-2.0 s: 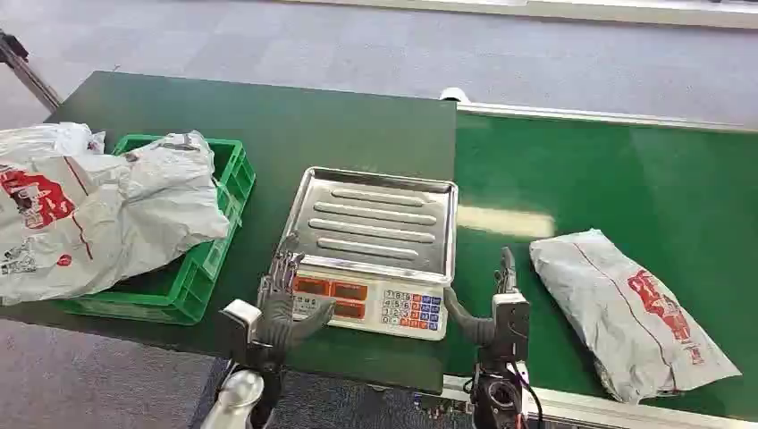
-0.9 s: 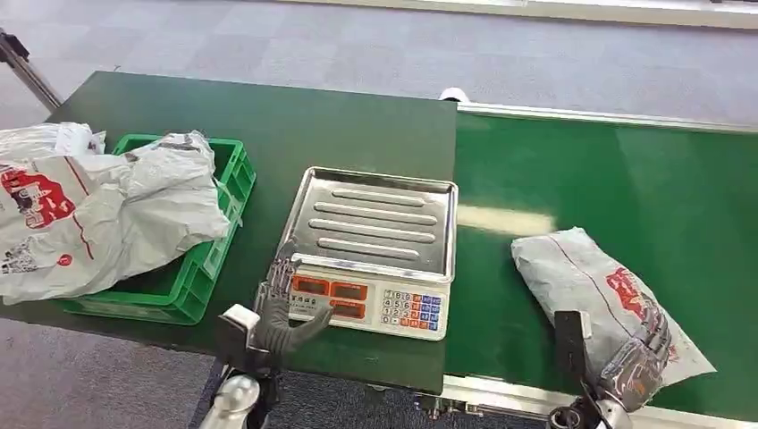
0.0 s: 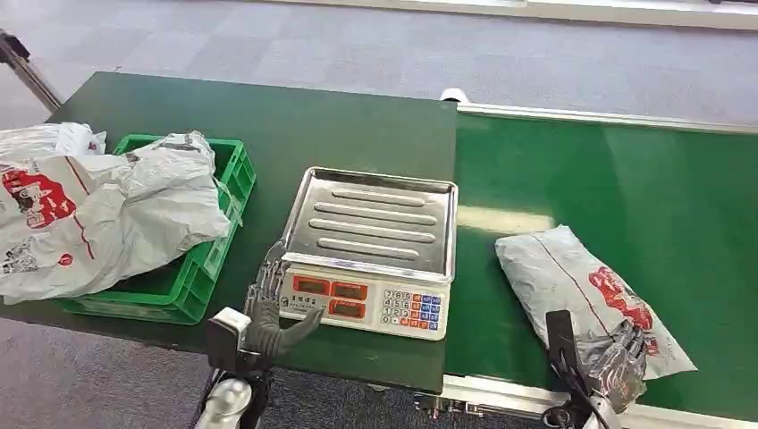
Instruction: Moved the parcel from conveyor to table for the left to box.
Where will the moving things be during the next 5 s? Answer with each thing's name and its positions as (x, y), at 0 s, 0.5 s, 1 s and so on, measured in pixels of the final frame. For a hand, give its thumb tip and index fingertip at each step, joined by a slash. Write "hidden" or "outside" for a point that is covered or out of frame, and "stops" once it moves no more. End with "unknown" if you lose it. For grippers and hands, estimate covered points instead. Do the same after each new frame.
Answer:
grey plastic parcel with red print: (586, 307) (565, 302) (551, 301) (553, 302) (555, 304) (542, 291) (504, 259) (467, 226) (381, 235) (361, 239) (360, 235)
left robot hand: (321, 309)/(283, 242) (313, 308)/(275, 239) (311, 307)/(272, 238) (311, 306)/(272, 237) (311, 304)/(271, 235) (311, 302)/(270, 233) (312, 298)/(271, 229) (312, 294)/(271, 225) (303, 304)/(267, 225) (295, 309)/(265, 226) (301, 304)/(266, 228)
right robot hand: (568, 344)/(628, 321) (565, 342)/(609, 324) (565, 338)/(602, 312) (574, 336)/(606, 312) (583, 335)/(611, 313) (584, 313)/(607, 293) (573, 261)/(592, 243) (561, 209)/(576, 194) (374, 220)/(383, 196) (326, 230)/(327, 208) (331, 228)/(330, 203)

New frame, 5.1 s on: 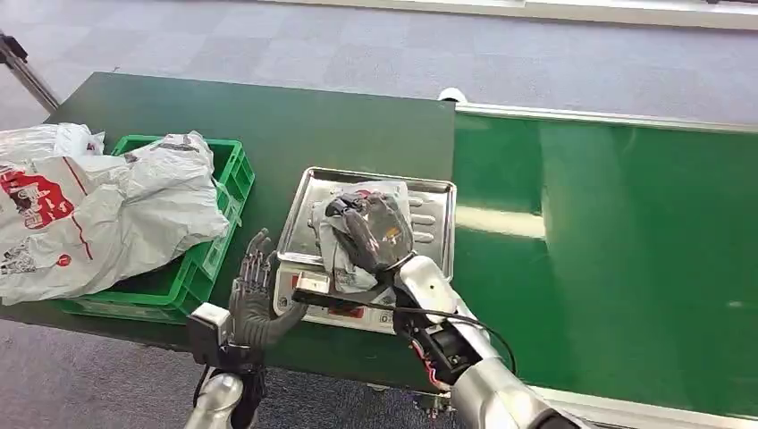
grey plastic parcel with red print: (360, 233) (365, 229) (385, 226) (391, 233) (394, 235) (395, 235) (396, 236) (396, 236) (398, 237) (402, 240) (405, 243)
left robot hand: (303, 302)/(267, 229) (304, 301)/(266, 229) (304, 300)/(262, 232) (304, 300)/(263, 231) (306, 300)/(264, 230) (301, 292)/(253, 226) (294, 283)/(239, 222) (322, 247)/(284, 172) (343, 237)/(331, 158) (360, 245)/(379, 170) (376, 262)/(410, 192)
right robot hand: (333, 228)/(332, 201) (347, 221)/(352, 191) (400, 195)/(430, 142) (434, 226)/(496, 165) (460, 250)/(543, 189) (489, 271)/(573, 227) (519, 293)/(600, 270) (511, 294)/(590, 268) (510, 298)/(588, 272) (512, 305)/(590, 279) (517, 308)/(596, 284)

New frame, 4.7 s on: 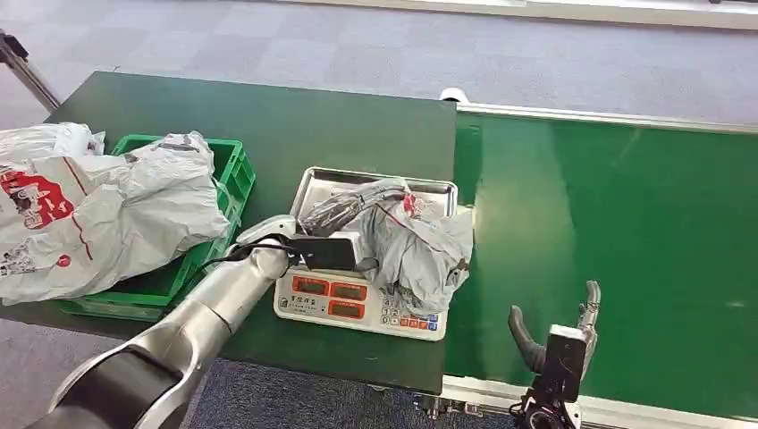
grey plastic parcel with red print: (404, 242) (405, 244) (407, 246) (412, 247) (410, 247) (409, 245) (409, 235) (410, 225) (362, 200) (241, 152) (121, 104)
left robot hand: (374, 262)/(403, 182) (377, 261)/(415, 198) (379, 260)/(423, 211) (379, 258)/(419, 218) (378, 256)/(409, 228) (375, 253)/(398, 233) (365, 242)/(388, 216) (355, 232)/(377, 200) (310, 212)/(322, 178) (211, 179)/(202, 149) (112, 146)/(81, 120)

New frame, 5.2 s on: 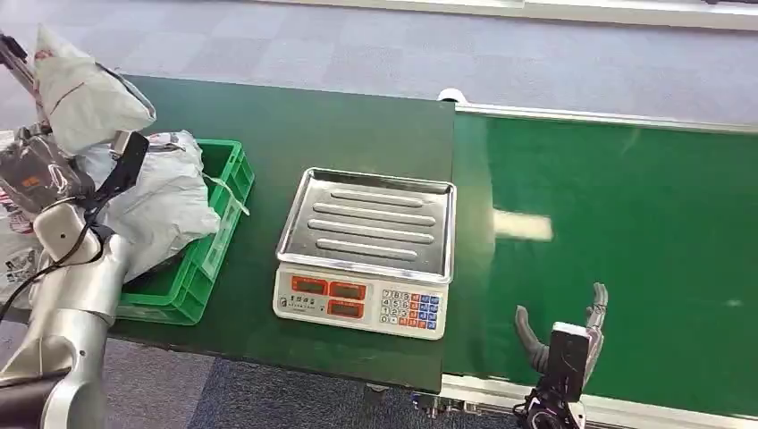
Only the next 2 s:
grey plastic parcel with red print: (88, 109) (126, 156) (142, 161) (161, 156) (163, 155)
left robot hand: (85, 148)/(50, 126) (126, 185)/(98, 163) (139, 188)/(112, 160) (152, 181)/(110, 133) (154, 180)/(107, 128)

